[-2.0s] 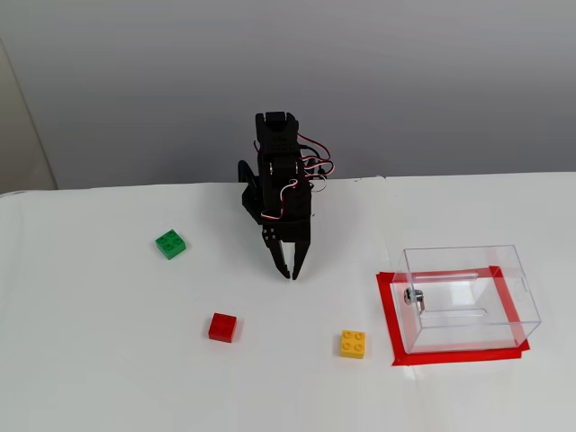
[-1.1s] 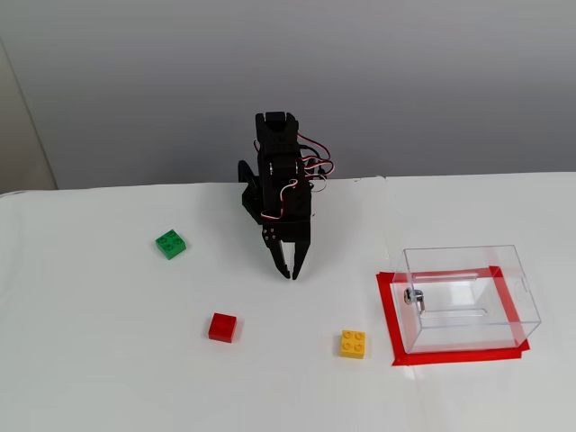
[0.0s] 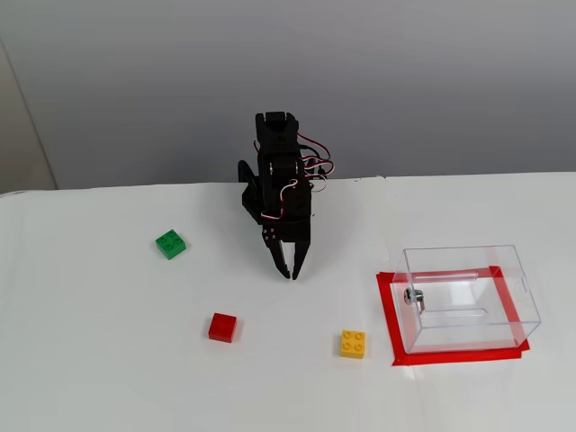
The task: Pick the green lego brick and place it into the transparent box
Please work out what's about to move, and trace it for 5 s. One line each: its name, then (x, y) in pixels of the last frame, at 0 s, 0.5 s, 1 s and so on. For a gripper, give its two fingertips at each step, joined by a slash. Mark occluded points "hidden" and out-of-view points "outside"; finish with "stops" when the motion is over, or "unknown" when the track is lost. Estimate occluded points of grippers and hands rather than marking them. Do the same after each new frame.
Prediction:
black robot gripper: (288, 277)/(294, 278) (288, 277)/(294, 278) (280, 277)/(286, 279) (249, 260)/(254, 263) (223, 236)/(226, 239) (208, 222)/(211, 226) (185, 227)/(188, 230) (170, 234)/(174, 239) (154, 217)/(176, 240) (157, 222)/(179, 245) (161, 226)/(183, 249)

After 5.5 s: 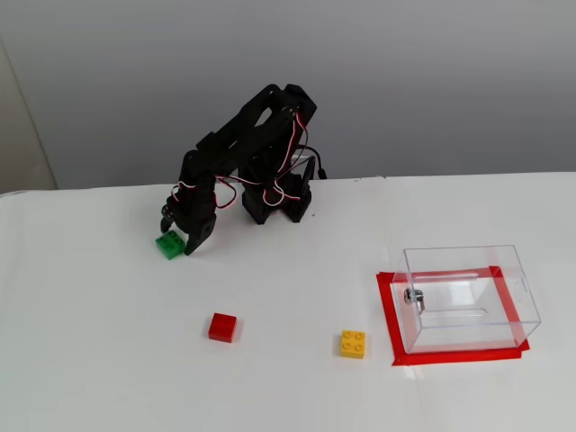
green lego brick: (170, 244) (171, 246) (169, 243) (181, 234) (212, 239) (286, 232) (342, 222) (392, 226) (430, 245) (466, 263) (474, 272)
black robot gripper: (164, 231)/(187, 254) (166, 234)/(185, 253) (166, 232)/(182, 251) (177, 222)/(194, 243) (203, 229)/(227, 247) (272, 239)/(302, 236) (327, 234)/(355, 218) (378, 239)/(399, 218) (415, 258)/(433, 235) (452, 275)/(468, 253) (459, 279)/(473, 258)

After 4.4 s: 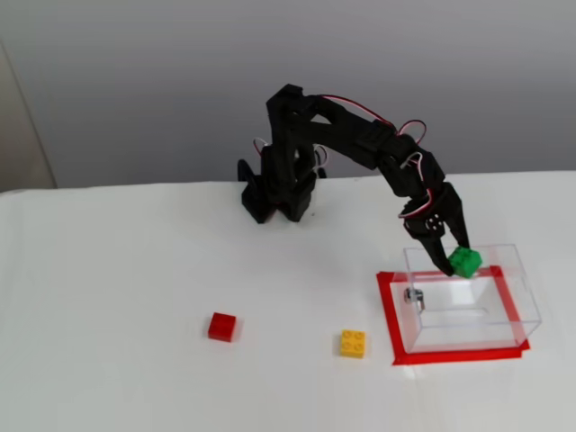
green lego brick: (464, 262) (473, 268) (474, 286) (475, 304) (475, 321) stops
black robot gripper: (450, 274)/(466, 252) (459, 281)/(474, 258) (457, 274)/(469, 258) (454, 266)/(463, 258) (452, 259)/(457, 257) (395, 262)/(401, 262) (338, 266)/(344, 266) (288, 269)/(294, 271) (281, 280)/(287, 282) (288, 285)/(293, 287) (290, 277)/(295, 279)

